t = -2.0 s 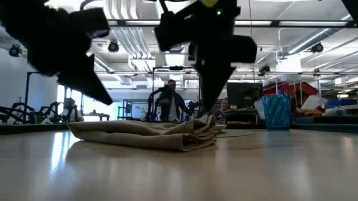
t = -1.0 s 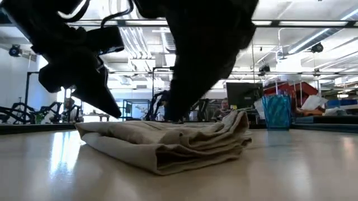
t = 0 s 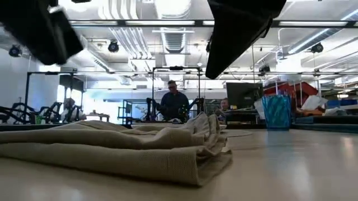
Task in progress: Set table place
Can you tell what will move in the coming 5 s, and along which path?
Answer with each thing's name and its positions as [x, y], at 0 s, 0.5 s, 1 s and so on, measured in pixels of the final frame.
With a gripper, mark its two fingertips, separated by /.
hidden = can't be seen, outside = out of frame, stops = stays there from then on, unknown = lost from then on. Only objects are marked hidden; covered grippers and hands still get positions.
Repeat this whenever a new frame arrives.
beige cloth napkin: [106, 150] [106, 150] [96, 137] [98, 133] [87, 134] [42, 137] stops
left gripper: outside [66, 125]/[60, 125] [85, 106]/[80, 108] [113, 109]/[110, 111] [125, 133]/[122, 136] outside [51, 82]/[46, 84] outside outside outside outside
right gripper: [206, 76]/[214, 79] [205, 74]/[213, 78] [201, 73]/[208, 77] [197, 72]/[203, 76] [193, 72]/[200, 75] [190, 72]/[196, 75] [173, 72]/[179, 76] [173, 82]/[180, 86] [174, 85]/[181, 89] stops

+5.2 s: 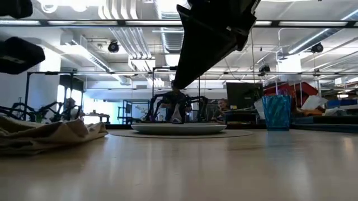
beige cloth napkin: [39, 136] [28, 124] [31, 136] [27, 136] [28, 137] [39, 135] [65, 131] [76, 130] [76, 130] [76, 130] [70, 131]
white plate: [179, 128] [179, 128] [179, 128] [179, 128] [179, 128] [179, 128] [179, 128] [179, 128] [179, 128] [178, 128] [187, 130]
round placemat: [181, 133] [181, 133] [181, 133] [181, 133] [181, 133] [181, 133] [181, 133] [181, 133] [181, 133] [181, 133] [192, 136]
left gripper: outside outside outside outside outside [53, 128]/[45, 128] [91, 123]/[84, 124] [109, 102]/[105, 104] [113, 90]/[110, 92] [110, 91]/[107, 93] [97, 113]/[93, 115]
right gripper: [173, 85]/[181, 89] [172, 86]/[180, 90] [171, 87]/[178, 92] [176, 93]/[183, 96] [200, 99]/[207, 101] [251, 113]/[257, 114] [254, 133]/[260, 134] [231, 136]/[236, 137] [219, 136]/[224, 136] [212, 134]/[218, 135] [215, 138]/[221, 139]

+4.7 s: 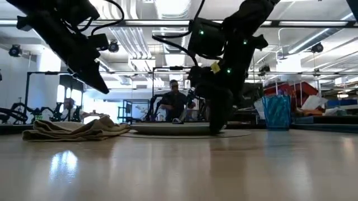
white plate: [178, 128] [190, 130] [193, 131] stops
round placemat: [181, 133] [195, 136] [200, 137] stops
left gripper: [109, 92]/[106, 94] [94, 119]/[89, 121] [93, 120]/[85, 121] [102, 107]/[96, 109] [112, 95]/[107, 98] [120, 84]/[116, 87] [118, 77]/[115, 81] [118, 72]/[114, 75] [123, 72]/[120, 75] [123, 83]/[120, 86] [124, 83]/[121, 86]
right gripper: [210, 134]/[216, 135] [217, 140]/[223, 140] [221, 138]/[227, 139] [228, 114]/[234, 115] [235, 90]/[240, 91] [248, 71]/[252, 72] [303, 88]/[308, 90] [352, 104]/[357, 105] outside outside outside

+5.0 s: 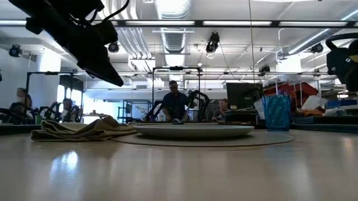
metal fork: hidden [346, 119] [196, 55] [115, 84] [99, 98] [100, 109] [101, 118] stops
left gripper: [124, 83]/[121, 86] [125, 79]/[123, 82] [118, 56]/[115, 59] [104, 51]/[101, 54] [104, 57]/[101, 60] [108, 66]/[105, 69] [106, 74]/[103, 77] [88, 81]/[86, 83] [105, 72]/[102, 75] [119, 47]/[116, 51] [123, 48]/[120, 52]
right gripper: outside outside [195, 55]/[199, 56] [119, 78]/[122, 80] [101, 91]/[105, 94] [97, 103]/[104, 107] [115, 105]/[122, 108] [199, 75]/[203, 75] outside outside outside

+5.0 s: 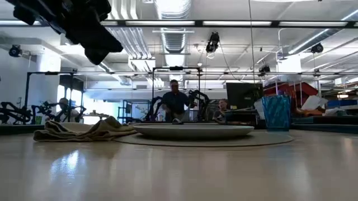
metal spoon: hidden [354, 138] [335, 113] [278, 116] [274, 128] [272, 133] stops
left gripper: [123, 48]/[120, 52] [123, 50]/[120, 54] [119, 47]/[117, 51] [116, 43]/[113, 47] [112, 42]/[109, 46] [109, 44]/[107, 47] [113, 47]/[110, 51] [121, 51]/[118, 55] [125, 65]/[123, 69] stops
right gripper: outside outside outside [268, 113]/[272, 114] [263, 127]/[267, 128] [263, 125]/[272, 125] outside outside outside outside outside

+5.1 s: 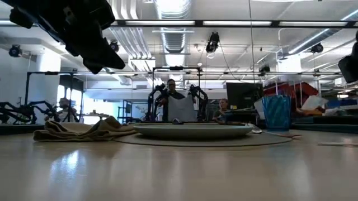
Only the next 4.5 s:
metal knife: [346, 145] [327, 118] [307, 124] [287, 129] [271, 134] stops
left gripper: [125, 65]/[123, 69] [125, 65]/[123, 69] [123, 65]/[120, 68] [120, 65]/[117, 68] [117, 64]/[115, 68] stops
right gripper: outside outside outside outside [256, 124]/[263, 125] [258, 104]/[262, 104] [272, 114]/[276, 114] [275, 129]/[281, 129] [272, 131]/[279, 131] [270, 128]/[276, 128]

